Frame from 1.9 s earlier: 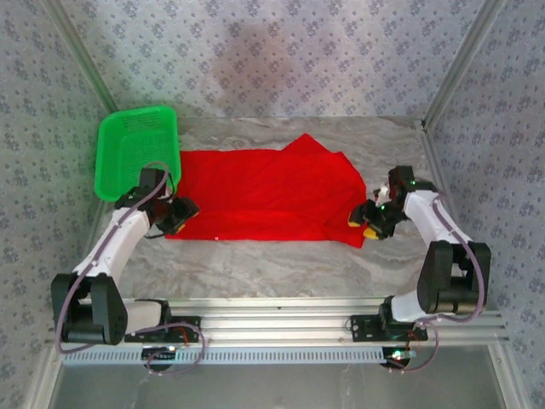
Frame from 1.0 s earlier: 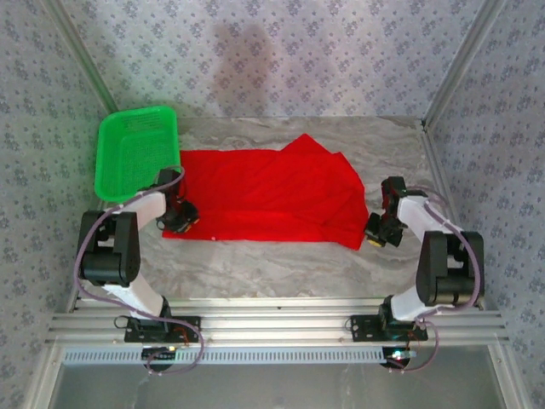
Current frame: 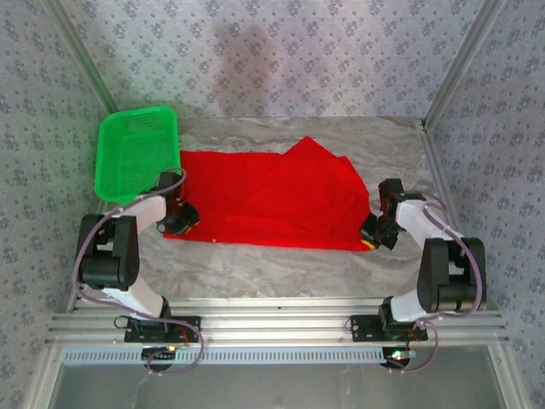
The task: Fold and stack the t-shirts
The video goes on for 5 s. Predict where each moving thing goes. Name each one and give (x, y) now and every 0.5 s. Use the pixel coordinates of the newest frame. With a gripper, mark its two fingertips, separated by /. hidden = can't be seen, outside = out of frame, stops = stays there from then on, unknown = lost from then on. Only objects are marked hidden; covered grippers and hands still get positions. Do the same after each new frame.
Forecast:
red t-shirt: (272, 199) (278, 216) stops
robot's left gripper: (190, 228)/(195, 224) (197, 247)/(203, 242) (183, 246)/(201, 230) (177, 198)/(201, 185) (178, 180)/(206, 174) (201, 190)/(228, 197) (208, 210)/(234, 219) (208, 223)/(234, 231) (206, 232)/(232, 238) (201, 238)/(229, 236) (188, 249)/(213, 237)
robot's right gripper: (367, 243)/(367, 243) (380, 258)/(386, 262) (358, 237)/(371, 246) (329, 237)/(339, 247) (329, 243)/(338, 253) (331, 247)/(335, 250) (331, 236)/(332, 236) (321, 216)/(321, 216) (311, 212)/(312, 212) (308, 201)/(325, 210) (324, 226)/(342, 236)

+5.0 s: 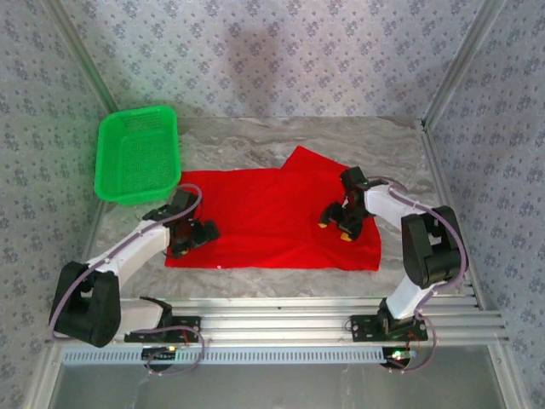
red t-shirt: (274, 217) (282, 221) (301, 229) stops
robot's left gripper: (188, 249)/(213, 236) (189, 261)/(212, 248) (206, 272)/(231, 261) (210, 226)/(236, 213) (223, 171)/(249, 165) (222, 176)/(247, 171) (205, 181)/(232, 176) (197, 190)/(223, 183) (194, 197)/(221, 189) (194, 203)/(220, 196) (193, 206)/(220, 198)
robot's right gripper: (324, 226)/(341, 236) (345, 233)/(362, 245) (372, 243)/(387, 257) (375, 202)/(393, 215) (365, 161)/(378, 166) (359, 164)/(371, 167) (359, 171)/(370, 173) (359, 171)/(369, 172) (333, 158)/(344, 160) (322, 156)/(335, 158) (323, 160)/(334, 161)

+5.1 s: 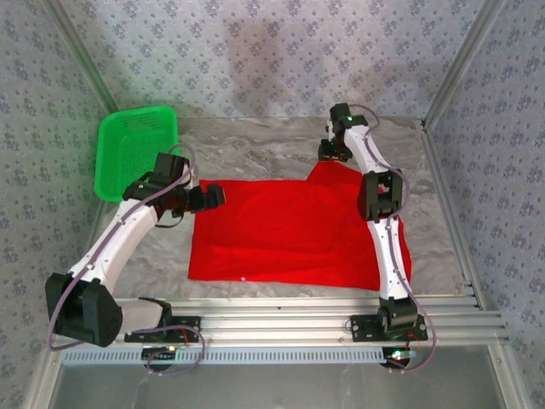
robot's left gripper: (193, 206)/(220, 199) (192, 209)/(219, 201) (195, 210)/(221, 200) (212, 217)/(233, 208) (209, 199)/(232, 188) (205, 181)/(226, 175) (201, 173)/(218, 168) (205, 175)/(220, 170) (205, 179)/(219, 175) (213, 174)/(214, 174) (209, 169)/(209, 169)
robot's right gripper: (323, 161)/(334, 161) (328, 163)/(330, 164) (348, 166)/(349, 166) (365, 161)/(366, 161) (379, 155)/(379, 155) (374, 156)/(374, 156) (372, 160)/(373, 161) (372, 161)/(372, 161) (371, 161)/(372, 161) (371, 160)/(372, 161) (373, 150)/(374, 150)

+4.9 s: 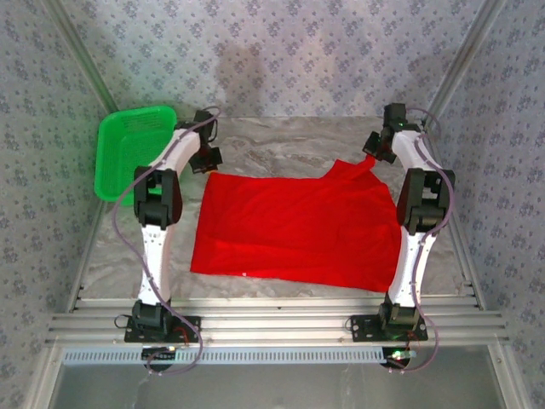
red t-shirt: (302, 227) (302, 224) (302, 226) (303, 232) (303, 239) (303, 241) (303, 244) stops
robot's left gripper: (211, 171)/(211, 171) (207, 164)/(207, 164) (203, 169)/(203, 169) (198, 179)/(198, 179) (195, 192)/(195, 192) (194, 207)/(194, 207) (194, 218)/(194, 218) (195, 224)/(195, 224) (195, 226)/(195, 226) (191, 226)/(194, 226) (184, 214)/(204, 209)
robot's right gripper: (372, 153)/(373, 153) (376, 138)/(377, 138) (379, 147)/(379, 147) (382, 170)/(382, 170) (386, 196)/(387, 196) (388, 215)/(389, 215) (386, 231)/(387, 232) (389, 240)/(390, 240) (382, 247)/(383, 248) (385, 259)/(385, 260) (376, 249)/(391, 263)

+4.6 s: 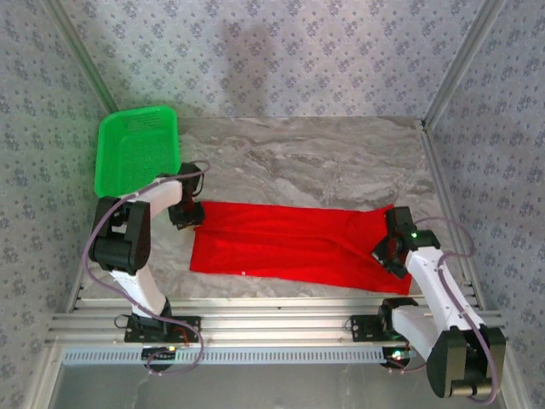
robot's left gripper: (188, 227)/(196, 225) (190, 205)/(211, 200) (227, 177)/(253, 172) (222, 180)/(249, 176) (209, 194)/(236, 189) (205, 206)/(233, 201) (207, 211)/(234, 205) (212, 212)/(239, 207) (220, 196)/(246, 193) (223, 200)/(249, 197) (233, 196)/(259, 196)
robot's right gripper: (384, 263)/(385, 263) (371, 238)/(387, 252) (347, 228)/(362, 235) (350, 225)/(356, 227) (347, 223)/(347, 223) (326, 243)/(327, 243) (320, 266)/(326, 267) (339, 240)/(346, 243) (345, 252)/(352, 254) (347, 266)/(355, 267) (340, 245)/(345, 246)

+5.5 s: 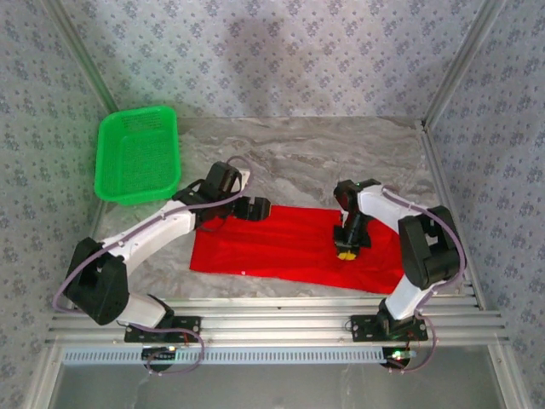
red t-shirt: (303, 246) (303, 246) (303, 246) (303, 246) (303, 246) (303, 246) (303, 246) (303, 245) (299, 236) (275, 207) (253, 206)
robot's left gripper: (241, 204)/(266, 208) (242, 206)/(267, 210) (241, 206)/(266, 210) (241, 208)/(265, 212) (239, 210)/(264, 215) (240, 213)/(265, 217) (244, 209)/(268, 214) (230, 221)/(254, 220) (222, 223)/(246, 219) (210, 232)/(233, 224) (207, 255)/(230, 242)
robot's right gripper: (343, 258)/(346, 258) (349, 275)/(352, 276) (356, 265)/(361, 266) (342, 246)/(344, 247) (350, 267)/(352, 268) (355, 279)/(358, 280) (356, 268)/(363, 270) (362, 258)/(368, 262) (361, 247)/(368, 252) (326, 165)/(334, 170) (289, 128)/(298, 139)

